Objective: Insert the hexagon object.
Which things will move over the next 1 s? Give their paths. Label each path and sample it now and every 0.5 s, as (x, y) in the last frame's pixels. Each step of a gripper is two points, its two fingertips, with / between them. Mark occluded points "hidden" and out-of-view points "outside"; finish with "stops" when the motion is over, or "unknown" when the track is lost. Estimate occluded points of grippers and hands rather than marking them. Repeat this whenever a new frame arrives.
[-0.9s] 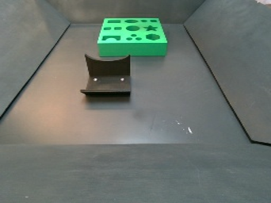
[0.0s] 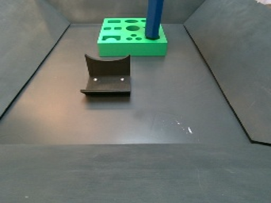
blue hexagonal peg: (155, 14) (156, 18) (153, 25)
robot gripper: outside (149, 3)/(167, 3) (146, 14)/(163, 15)

